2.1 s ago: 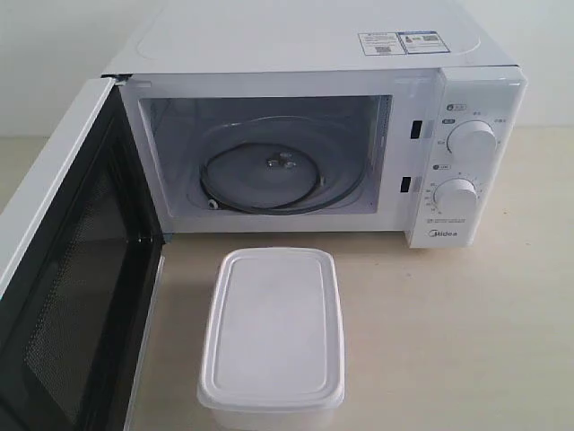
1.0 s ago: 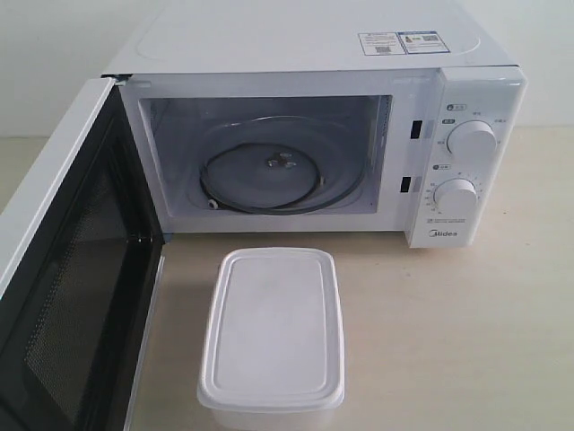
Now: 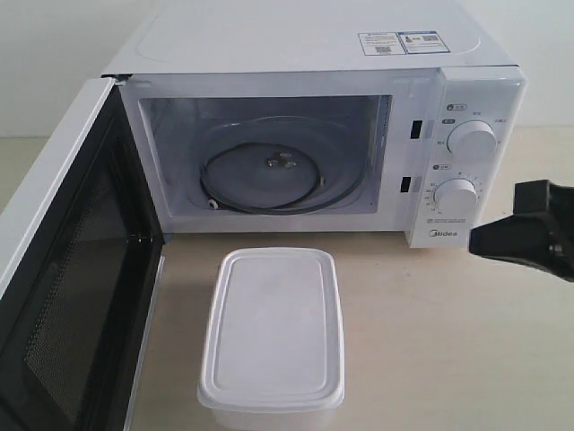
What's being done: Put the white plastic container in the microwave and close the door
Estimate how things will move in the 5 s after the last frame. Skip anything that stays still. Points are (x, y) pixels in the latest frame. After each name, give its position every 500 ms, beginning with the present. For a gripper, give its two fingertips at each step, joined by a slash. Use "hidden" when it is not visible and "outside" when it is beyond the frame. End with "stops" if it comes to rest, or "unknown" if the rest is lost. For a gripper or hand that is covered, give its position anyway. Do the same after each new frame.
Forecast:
white plastic container: (273, 336) (273, 336) (273, 336) (273, 336) (273, 336) (272, 337) (271, 338) (280, 354) (293, 337) (310, 346) (285, 330)
right gripper: (470, 240)/(475, 249) (386, 251)/(401, 268) (343, 274)/(363, 295) (329, 292)/(349, 311) (321, 304)/(342, 320) (319, 305)/(339, 321) (319, 304)/(337, 319) (319, 306)/(332, 317) (335, 285)/(341, 294) (357, 296)/(362, 305) (349, 275)/(354, 285)

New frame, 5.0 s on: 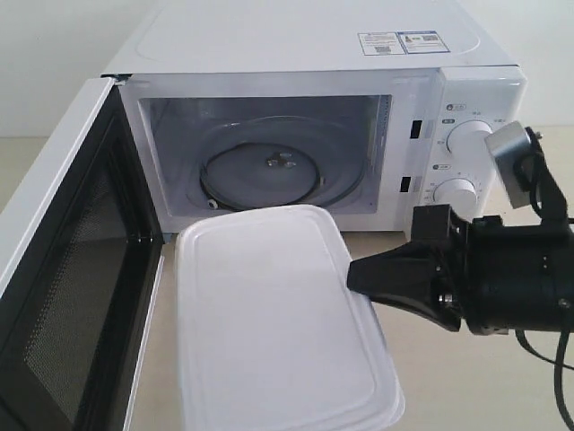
white plastic container: (284, 330) (289, 330) (281, 288) (272, 244) (259, 220) (259, 167) (261, 153) (265, 157) (265, 157) (264, 163) (264, 163)
right gripper: (348, 274)/(353, 284) (356, 290)/(362, 298) (349, 266)/(354, 275) (340, 239)/(345, 249) (303, 233)/(307, 243) (290, 173)/(293, 183) (286, 155)/(289, 165) (284, 164)/(287, 173) (280, 160)/(284, 176) (268, 165)/(284, 192) (262, 189)/(289, 207)

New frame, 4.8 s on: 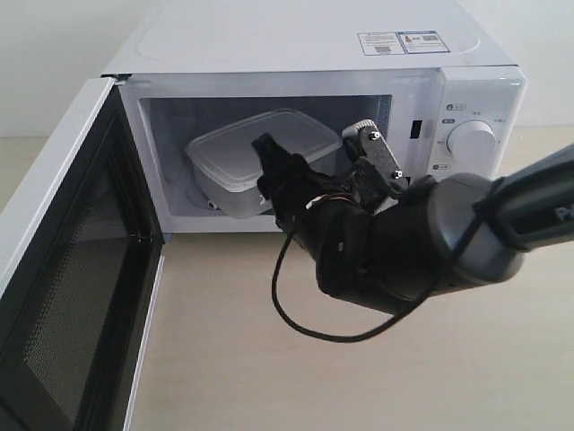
white plastic container: (264, 163) (264, 163) (262, 156) (262, 145) stops
right gripper: (260, 181)/(291, 205) (267, 204)/(283, 211) (253, 191)/(264, 191) (241, 169)/(252, 169) (258, 186)/(269, 185) (287, 221)/(298, 219) (263, 228)/(273, 232) (305, 217)/(314, 230) (550, 153)/(561, 182) outside outside

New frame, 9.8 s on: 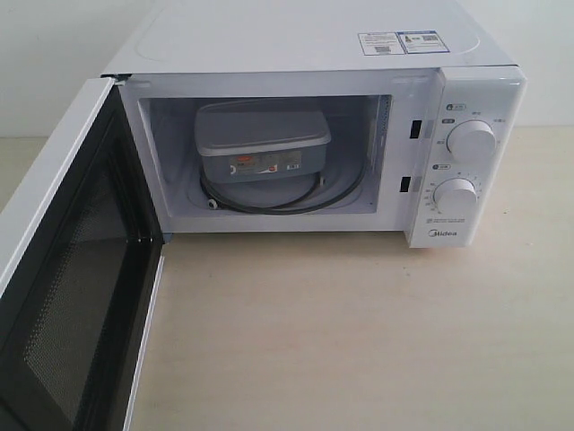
white microwave door: (70, 278) (70, 278) (91, 281) (126, 286) (249, 246) (281, 193) (277, 174) stops
left gripper: outside outside outside (59, 266)/(53, 281) (184, 168)/(179, 181) (210, 122)/(206, 135) (209, 148)/(204, 163) (187, 259)/(180, 275) (146, 266)/(141, 286) (30, 243)/(30, 276) outside

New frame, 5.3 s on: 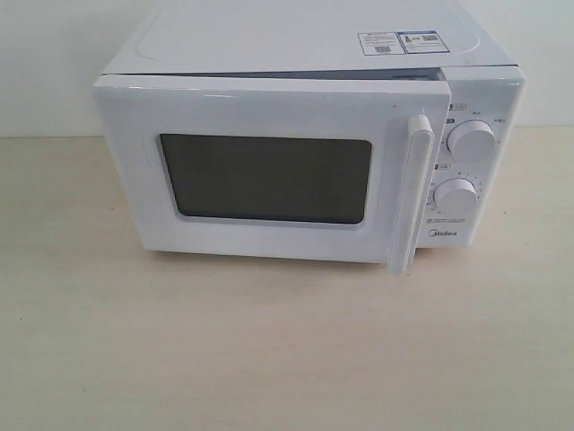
right gripper: outside outside (500, 87)/(506, 72) (392, 99)/(398, 85) (393, 90)/(403, 84) (373, 107)/(385, 106) (354, 110)/(366, 109) (344, 110)/(357, 110) (361, 128)/(374, 128) (387, 181)/(402, 180) (495, 162)/(507, 160)

